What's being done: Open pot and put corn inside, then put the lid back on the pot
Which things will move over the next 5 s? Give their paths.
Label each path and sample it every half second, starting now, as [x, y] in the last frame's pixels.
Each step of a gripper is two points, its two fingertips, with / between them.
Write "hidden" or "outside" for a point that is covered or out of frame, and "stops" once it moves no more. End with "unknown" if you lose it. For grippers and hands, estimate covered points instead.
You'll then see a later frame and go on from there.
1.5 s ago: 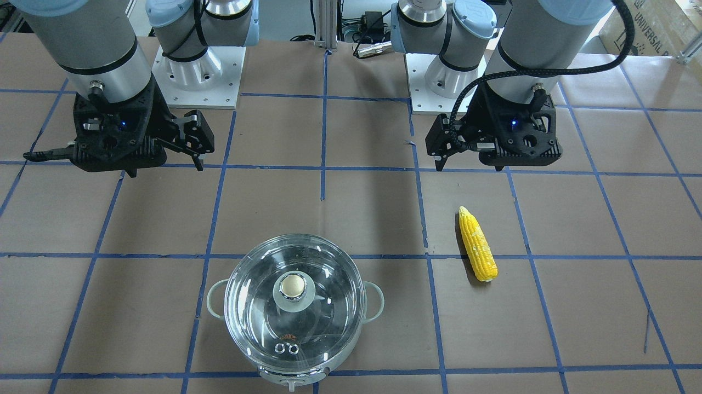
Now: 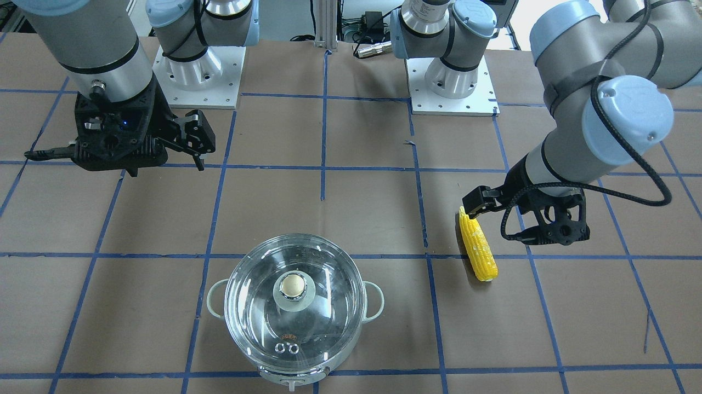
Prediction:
yellow corn cob: [477, 244] [477, 244] [477, 244] [477, 244] [477, 244] [478, 244] [479, 245] [485, 238] [493, 228] [501, 217] [490, 218]
robot's left gripper: [516, 209]/[470, 213] [518, 223]/[474, 229] [507, 240]/[466, 245] [503, 252]/[464, 255] [499, 253]/[462, 255] [490, 252]/[463, 254] [485, 255]/[474, 255] [492, 251]/[481, 252] [510, 237]/[498, 238] [519, 225]/[507, 227] [495, 226]/[483, 229]
robot's right gripper: [200, 168]/[139, 173] [200, 169]/[138, 174] [199, 169]/[138, 174] [200, 169]/[139, 174] [200, 169]/[139, 174] [200, 169]/[139, 174] [199, 170]/[138, 174] [234, 216]/[173, 213] [291, 265]/[233, 262] [306, 281]/[251, 277] [313, 288]/[260, 284]

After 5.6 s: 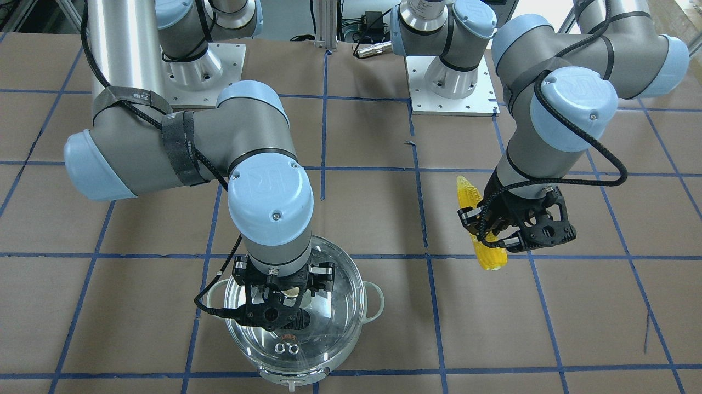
yellow corn cob: [482, 223] [482, 224] [482, 224] [460, 226] [416, 228] [379, 245] [348, 272] [316, 299] [303, 311] stops
glass pot lid with knob: [294, 301] [290, 297] [285, 292] [261, 277] [218, 253] [192, 240] [179, 235] [165, 231] [156, 226] stops
robot's left gripper: [489, 235]/[479, 237] [489, 235]/[479, 237] [489, 235]/[480, 237] [483, 234]/[474, 235] [429, 233]/[418, 235] [355, 274]/[344, 276] [321, 299]/[311, 300] [333, 297]/[296, 301] [351, 297]/[297, 302] [404, 289]/[347, 290] [486, 256]/[422, 257]
robot's right gripper: [312, 291]/[263, 287] [307, 293]/[272, 290] [302, 291]/[273, 289] [262, 256]/[230, 254] [216, 231]/[181, 230] [197, 226]/[161, 223] [171, 221]/[134, 218] [172, 218]/[135, 215] [162, 212]/[125, 208] [164, 211]/[128, 208] [168, 213]/[132, 209]

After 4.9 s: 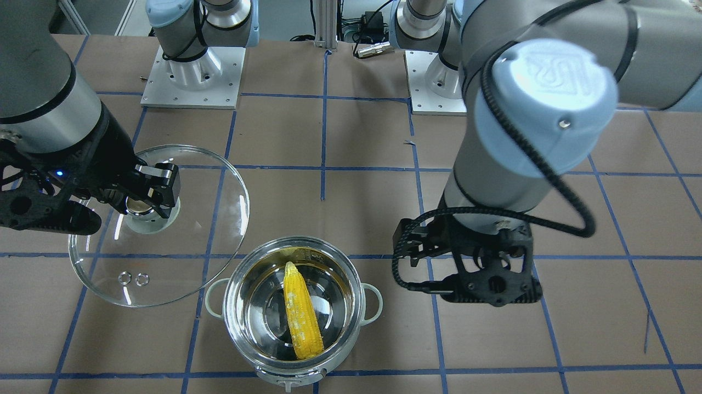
glass pot lid with knob: [159, 225] [162, 225] [201, 250] [244, 279] [282, 303] [286, 302] [291, 301] stops
robot's left gripper: [478, 261]/[415, 261] [517, 193]/[455, 194] [506, 168]/[451, 170] [504, 164]/[450, 166] [501, 162]/[448, 165] stops
robot's right gripper: [167, 213]/[131, 209] [170, 211]/[134, 208] [182, 218]/[147, 213] [259, 274]/[227, 269] [287, 295]/[258, 289] [298, 300]/[270, 295] [305, 299]/[276, 295] stops

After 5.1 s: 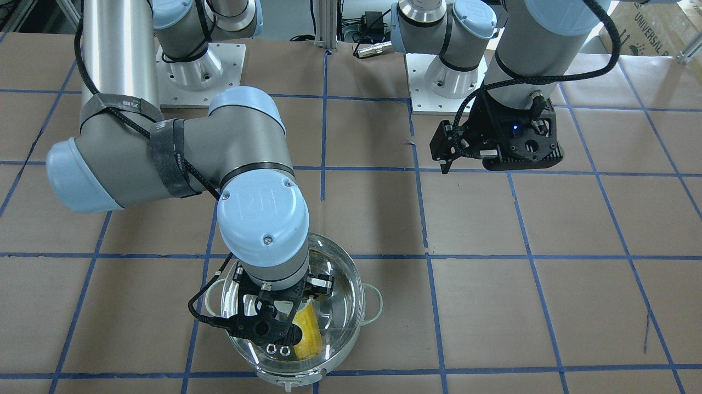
robot's right gripper: [303, 296]/[275, 291] [304, 296]/[275, 290] [309, 302]/[256, 292] [259, 285]/[198, 282] [193, 225]/[126, 227] [174, 217]/[106, 219] [165, 210]/[96, 212] [166, 192]/[98, 193] [175, 174]/[110, 174] stops

